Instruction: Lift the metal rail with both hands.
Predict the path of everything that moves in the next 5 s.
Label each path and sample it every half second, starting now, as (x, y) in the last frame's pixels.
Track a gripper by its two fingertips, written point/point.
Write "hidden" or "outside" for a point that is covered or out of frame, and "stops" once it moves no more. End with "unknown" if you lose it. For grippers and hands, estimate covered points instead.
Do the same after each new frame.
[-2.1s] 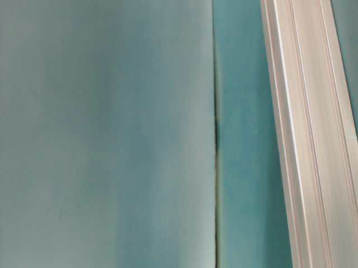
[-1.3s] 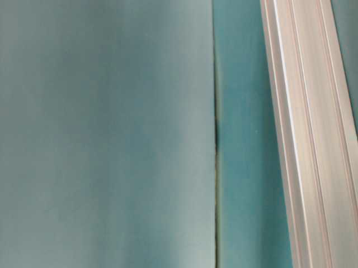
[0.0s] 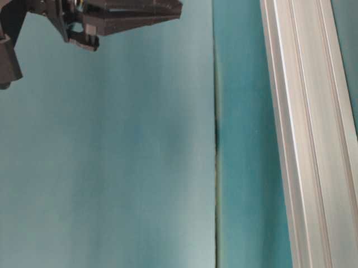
silver metal rail: (317, 134) (317, 134) (317, 134) (317, 134) (317, 134) (317, 134) (317, 134) (256, 135) (166, 110) (82, 69) (2, 31)
right gripper: (180, 15)/(182, 7) (192, 30)/(205, 0) (218, 30)/(236, 0) (257, 33)/(279, 0) (297, 24)/(316, 0) (298, 21)/(316, 0) (298, 16)/(316, 0) (242, 16)/(259, 0) outside outside outside
left gripper: outside outside (247, 267)/(258, 267) (287, 267)/(301, 267) (308, 267)/(324, 267) (308, 267)/(324, 267) (308, 267)/(324, 267) outside outside outside outside

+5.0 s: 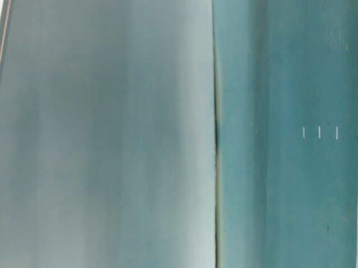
silver metal rail: (2, 31) hidden hidden hidden (61, 126) (177, 128) (259, 133) (284, 133) (306, 134) (315, 135) (317, 134)
right gripper: outside outside outside outside (67, 249)/(73, 263) (176, 198)/(186, 208) (251, 0)/(265, 0) (274, 0)/(288, 0) (295, 0)/(309, 0) (304, 0)/(318, 0) (307, 0)/(321, 0)
left gripper: outside outside outside outside (67, 249)/(73, 263) (178, 253)/(188, 264) (260, 261)/(273, 267) (282, 263)/(296, 267) (302, 265)/(316, 267) (310, 265)/(325, 267) (311, 264)/(326, 267)

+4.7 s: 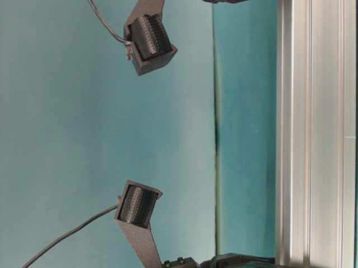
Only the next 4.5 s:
left gripper: (310, 264)/(325, 267) (311, 263)/(326, 267) (312, 264)/(331, 267) (316, 267)/(335, 267) outside outside outside outside outside outside

